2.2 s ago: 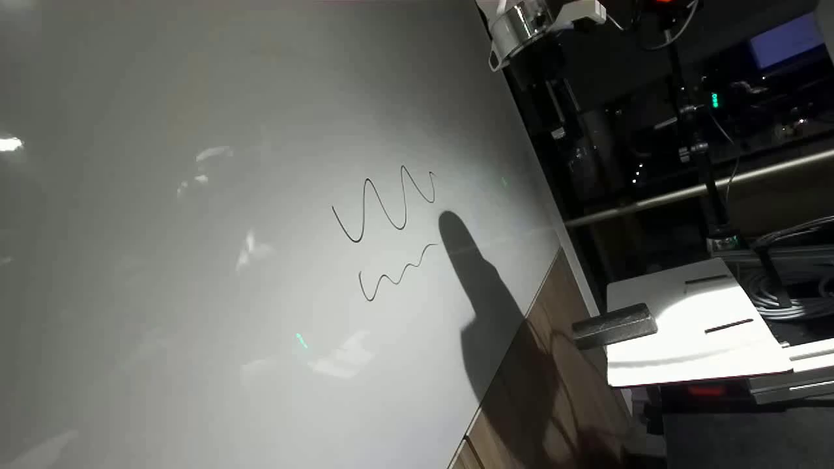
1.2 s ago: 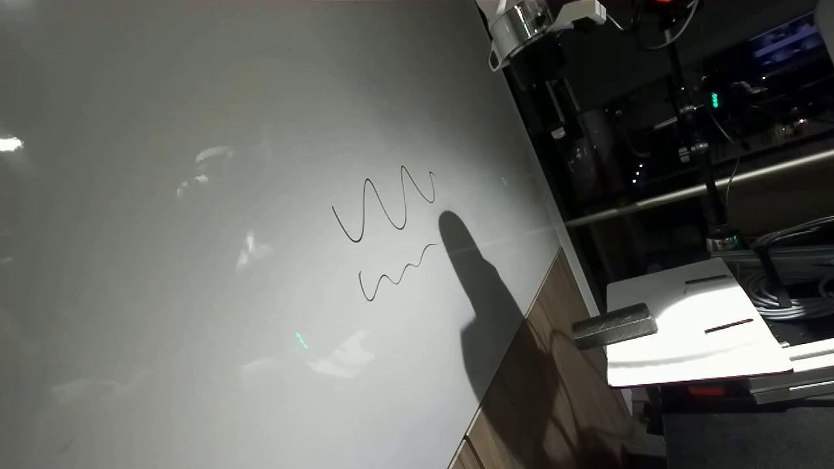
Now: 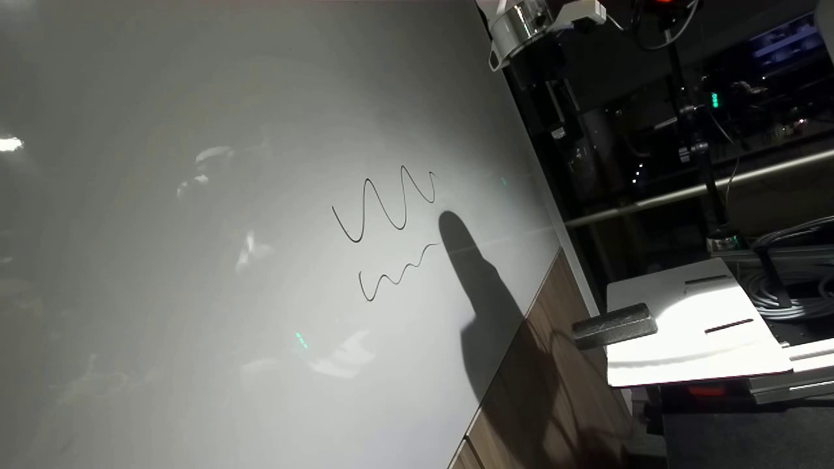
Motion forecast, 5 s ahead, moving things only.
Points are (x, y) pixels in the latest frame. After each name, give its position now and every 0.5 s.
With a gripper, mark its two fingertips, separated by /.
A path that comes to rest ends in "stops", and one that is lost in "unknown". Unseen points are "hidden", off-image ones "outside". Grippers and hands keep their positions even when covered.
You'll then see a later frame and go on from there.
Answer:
gripper: (578, 139)/(570, 150) (578, 139)/(570, 150) (578, 139)/(570, 150) (578, 139)/(570, 150) (578, 139)/(570, 150) (578, 139)/(570, 150) (578, 139)/(570, 150) (578, 139)/(570, 150) (578, 139)/(570, 150) (578, 139)/(570, 150) (543, 160)/(535, 172)

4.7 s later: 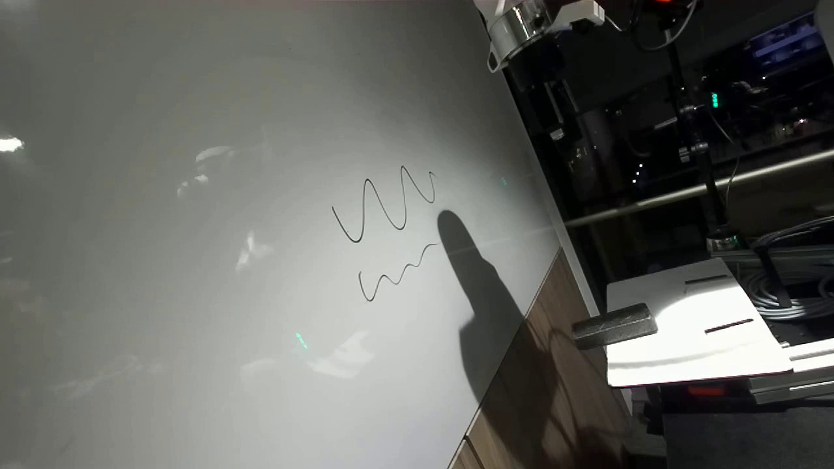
gripper: (576, 140)/(569, 151) (523, 178)/(514, 191) (524, 242)/(515, 262) (557, 262)/(547, 292) (588, 255)/(588, 286) (587, 252)/(590, 282) (602, 254)/(608, 284) (612, 271)/(623, 300) (608, 283)/(620, 311) (608, 296)/(622, 325) (613, 304)/(627, 333)

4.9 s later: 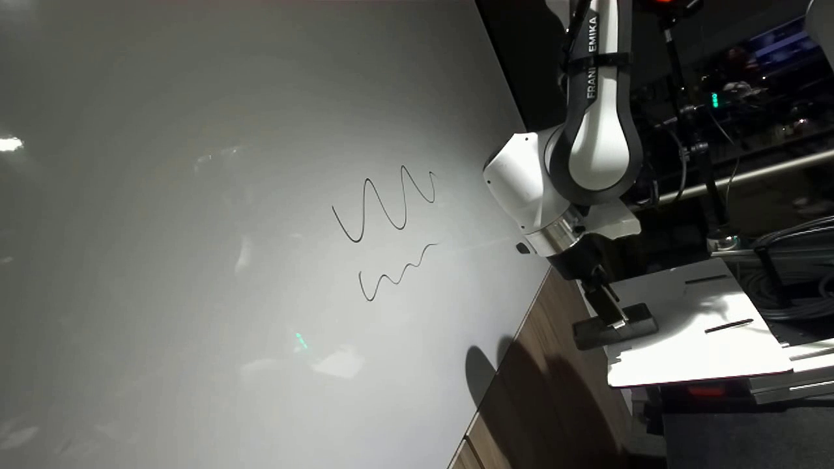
black whiteboard eraser: (615, 327) (609, 327) (576, 305) (501, 251) (433, 215) (378, 205) (353, 196) (331, 206) (345, 219) (394, 204) (432, 165)
gripper: (613, 303)/(627, 333) (616, 314)/(624, 332) (593, 305)/(599, 321) (502, 230)/(500, 245) (450, 208)/(445, 226) (388, 194)/(381, 215) (373, 190)/(362, 209) (343, 206)/(329, 223) (356, 221)/(341, 238) (406, 209)/(395, 224) (445, 160)/(434, 173)

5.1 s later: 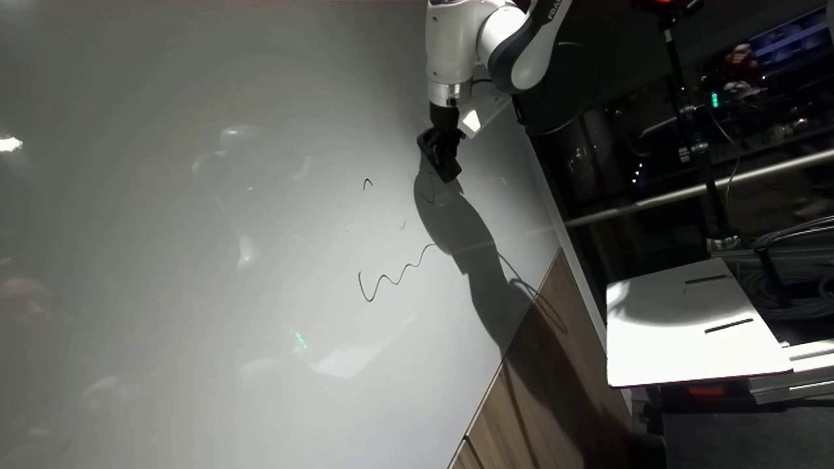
black whiteboard eraser: (439, 155) (436, 166) (434, 169) (432, 171) (417, 179) (380, 187) (358, 196) (374, 209) (403, 218) (430, 205) (443, 169)
gripper: (449, 156)/(438, 167) (447, 167)/(435, 178) (444, 170)/(433, 181) (442, 170)/(432, 182) (428, 178)/(419, 192) (392, 194)/(382, 208) (368, 193)/(358, 208) (377, 199)/(366, 213) (417, 226)/(409, 240) (445, 203)/(438, 216) (462, 147)/(454, 158)

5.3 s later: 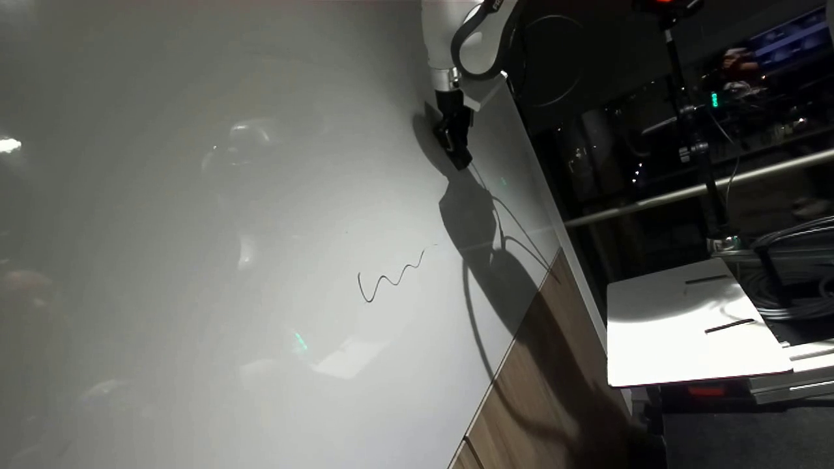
black whiteboard eraser: (452, 145) (430, 165) (407, 185) (386, 222) (370, 258) (364, 269) (362, 275) (368, 271) (403, 257) (424, 236) (446, 216)
gripper: (461, 145)/(453, 156) (445, 168)/(437, 180) (420, 182)/(412, 195) (398, 221)/(392, 237) (384, 255)/(378, 274) (376, 268)/(368, 287) (379, 269)/(368, 287) (386, 268)/(375, 286) (419, 251)/(409, 268) (457, 211)/(448, 225) (457, 213)/(447, 226)

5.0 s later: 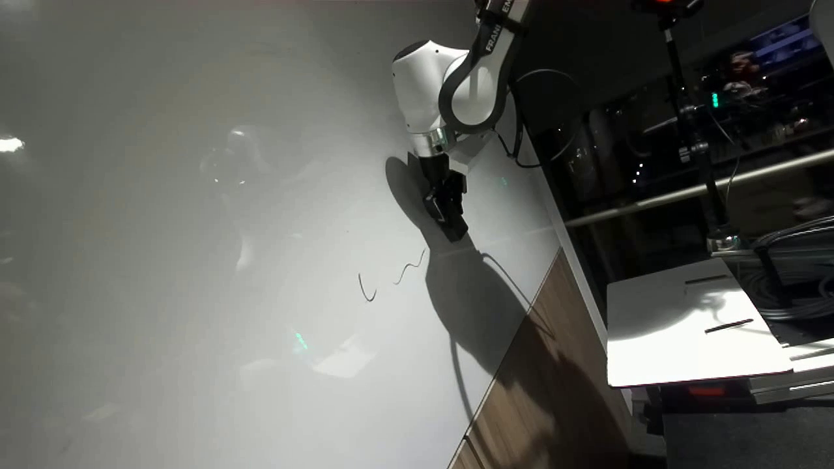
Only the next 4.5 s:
black whiteboard eraser: (446, 216) (456, 230) (451, 224) (430, 230) (409, 239) (388, 247) (362, 264) (341, 282) (336, 272) (339, 244)
gripper: (457, 213)/(447, 226) (468, 227)/(459, 240) (465, 220)/(456, 233) (440, 227)/(431, 241) (420, 232)/(411, 248) (408, 238)/(398, 254) (381, 259)/(369, 278) (362, 279)/(348, 301) (360, 268)/(347, 290) (361, 226)/(349, 246)

